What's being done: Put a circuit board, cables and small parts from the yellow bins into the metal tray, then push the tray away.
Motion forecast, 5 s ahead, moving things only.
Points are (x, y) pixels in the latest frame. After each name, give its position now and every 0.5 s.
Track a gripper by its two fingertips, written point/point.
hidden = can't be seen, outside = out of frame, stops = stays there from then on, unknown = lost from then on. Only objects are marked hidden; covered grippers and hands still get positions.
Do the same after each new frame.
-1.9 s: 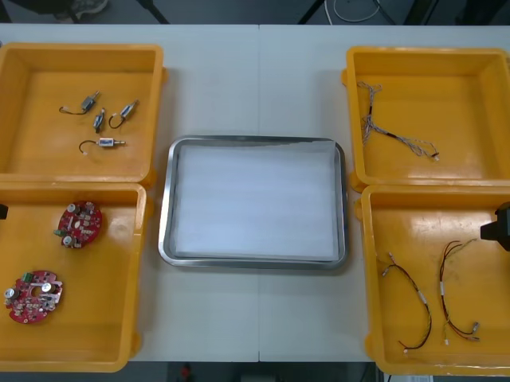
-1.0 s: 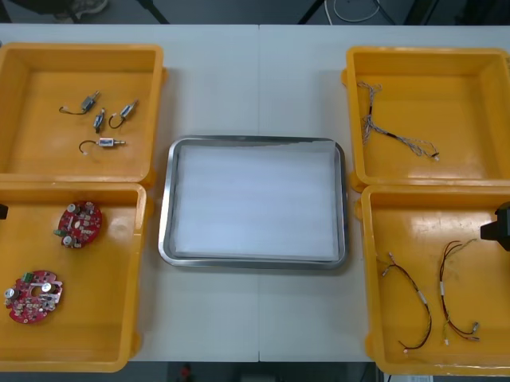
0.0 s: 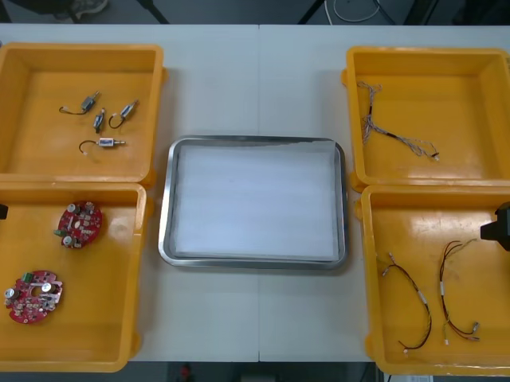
robot's left gripper: (5, 213)/outside (5, 213)/outside (5, 213)/outside (11, 220)/outside (17, 220)/outside (36, 245)/(8, 246) (53, 272)/(27, 274) (67, 282)/(42, 282) (72, 282)/(47, 283) (62, 282)/(58, 282) (55, 290)/(55, 290)
robot's right gripper: (481, 235)/outside (481, 235)/outside (481, 235)/outside (484, 232)/outside (488, 230)/outside (483, 266)/outside (453, 274)/(483, 277) (432, 289)/(459, 292) (428, 295)/(454, 297) (426, 293)/(452, 295) (435, 296)/(437, 296)

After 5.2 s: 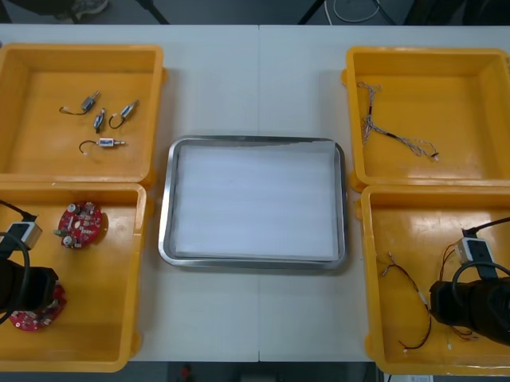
red, black and yellow cable: (452, 294) (481, 286) (488, 251) (481, 225) (478, 226) stops
robot's left gripper: (49, 290)/(49, 290) (29, 262)/(28, 262) (20, 249)/(19, 249) (37, 249)/(8, 249) (46, 254)/(18, 255) (56, 277)/(29, 278) (60, 292)/(33, 291) (70, 292)/(44, 290) (70, 296)/(44, 295) (63, 299)/(53, 297) (59, 299)/(51, 298)
robot's right gripper: (438, 300)/(438, 300) (475, 289)/(475, 289) (481, 251)/(482, 251) (473, 227)/(473, 227) (471, 228)/(472, 227) stops

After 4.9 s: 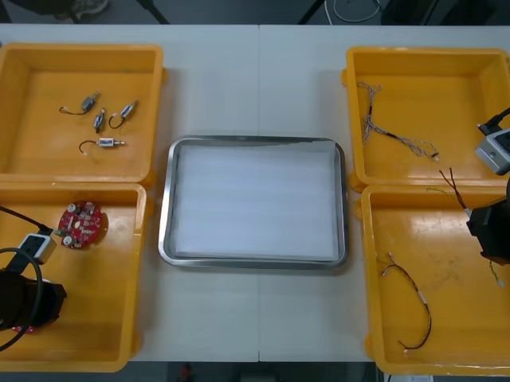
round red circuit board: (33, 305) (23, 300) (16, 257) (40, 221) (91, 199) (161, 204) (194, 217) (202, 226) (206, 230) stops
red, black and yellow cable: (477, 227) (477, 227) (477, 227) (477, 227) (477, 227) (477, 227) (477, 227) (476, 227) (474, 228) (466, 230) (412, 220)
robot's left gripper: (59, 299)/(51, 298) (51, 295)/(43, 293) (42, 254)/(34, 251) (67, 206)/(57, 204) (134, 194)/(125, 192) (194, 202)/(185, 199) (222, 220)/(215, 217) (226, 227)/(219, 224) (233, 231)/(212, 222) (226, 220)/(202, 212) (195, 171)/(167, 167)
robot's right gripper: (469, 229)/(470, 229) (469, 229)/(470, 229) (469, 229)/(470, 229) (469, 229)/(470, 229) (469, 229)/(470, 229) (469, 229)/(470, 229) (469, 229)/(470, 229) (469, 229)/(469, 229) (468, 230)/(469, 229) (463, 232)/(463, 232) (410, 225)/(410, 225)

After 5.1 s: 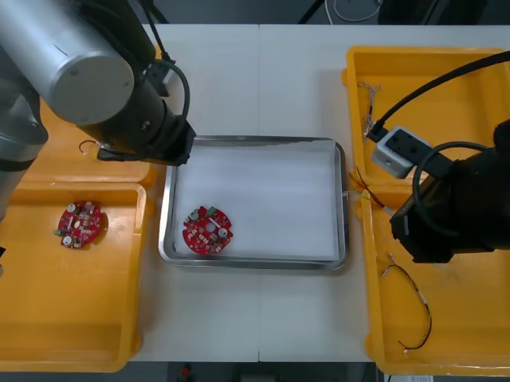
red, black and yellow cable: (399, 218) hidden hidden hidden (280, 224) stops
small silver solenoid: hidden hidden hidden (85, 104) (85, 104) (85, 104) (85, 104) hidden (77, 98) hidden hidden
robot's left gripper: (186, 161)/(158, 158) (139, 128)/(113, 123) (118, 102)/(95, 94) (106, 83)/(83, 79) (89, 89)/(68, 78) (84, 95)/(63, 87) (92, 105)/(71, 98) (89, 105)/(83, 103) (80, 97)/(75, 95) (88, 80)/(80, 80) (130, 110)/(121, 110)
robot's right gripper: (396, 224)/(396, 224) (348, 219)/(348, 219) (298, 198)/(298, 197) (284, 224)/(284, 224) (287, 233)/(289, 214) (301, 233)/(302, 205) (312, 194)/(318, 165) (348, 147)/(362, 119) (396, 121)/(418, 100) (423, 134)/(446, 119) (425, 120)/(447, 107)

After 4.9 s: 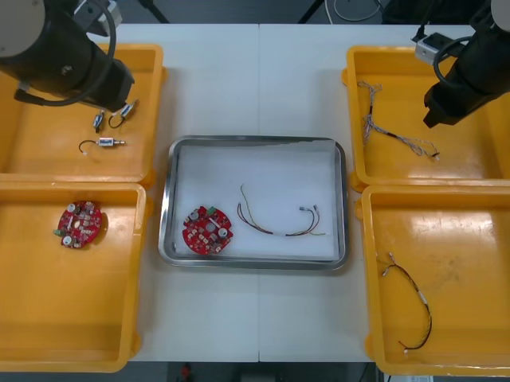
black and white twisted cable: (401, 138) (401, 138) (401, 138) (401, 138) (401, 138) (401, 138) (400, 137) (397, 132) (407, 120) (396, 113) (356, 133)
robot's left gripper: (121, 102)/(113, 101) (182, 145)/(174, 145) (201, 164)/(194, 163) (200, 178)/(193, 177) (210, 183)/(186, 180) (214, 185)/(188, 181) (183, 160)/(155, 160) (140, 126)/(111, 124) (122, 114)/(95, 114) (110, 110)/(85, 106) (103, 112)/(79, 110)
robot's right gripper: (426, 125)/(448, 111) (427, 121)/(447, 108) (413, 119)/(432, 106) (396, 133)/(414, 122) (391, 137)/(408, 126) (391, 147)/(408, 135) (396, 141)/(400, 138) (395, 134)/(395, 134) (410, 123)/(410, 122) (399, 117)/(399, 116) (366, 131)/(366, 131)

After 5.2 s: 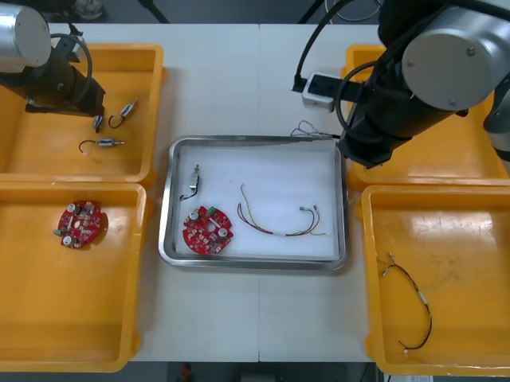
black and white twisted cable: (340, 141) (288, 160) (278, 171) (286, 179) stops
small silver solenoid: (99, 120) (99, 120) (99, 120) (99, 120) (95, 120) (84, 110) (114, 116) (154, 126) (189, 144) (214, 173) hidden
robot's left gripper: (102, 112)/(78, 110) (105, 121)/(82, 119) (107, 124)/(84, 123) (105, 122)/(97, 121) (102, 125)/(95, 125) (92, 112)/(84, 112) (91, 103)/(82, 101) (142, 108)/(133, 106) (204, 156)/(195, 156) (220, 174)/(212, 174) (217, 181)/(209, 181)
robot's right gripper: (347, 145)/(347, 145) (297, 161)/(297, 161) (285, 170)/(285, 170) (289, 182)/(290, 176) (282, 191)/(287, 167) (288, 190)/(294, 162) (326, 181)/(344, 155) (413, 193)/(440, 179) (474, 219)/(507, 215) (483, 233)/outside (485, 232)/outside

